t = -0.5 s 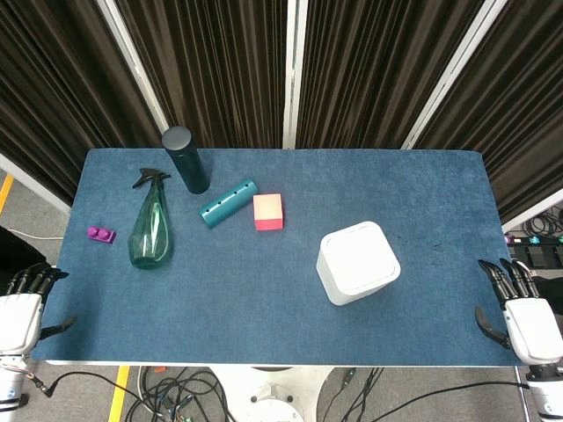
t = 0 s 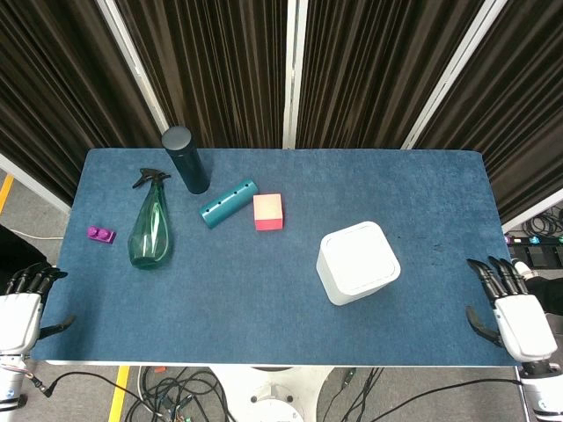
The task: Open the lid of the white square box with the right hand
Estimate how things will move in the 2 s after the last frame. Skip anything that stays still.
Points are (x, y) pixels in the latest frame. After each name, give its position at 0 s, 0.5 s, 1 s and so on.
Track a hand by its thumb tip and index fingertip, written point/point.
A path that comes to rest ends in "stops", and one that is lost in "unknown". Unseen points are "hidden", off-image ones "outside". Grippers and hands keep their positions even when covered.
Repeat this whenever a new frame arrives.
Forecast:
right robot hand: (468, 307)/(467, 259) (400, 295)/(380, 266) (378, 292)/(361, 273) (398, 290)/(379, 262) (455, 307)/(450, 264)

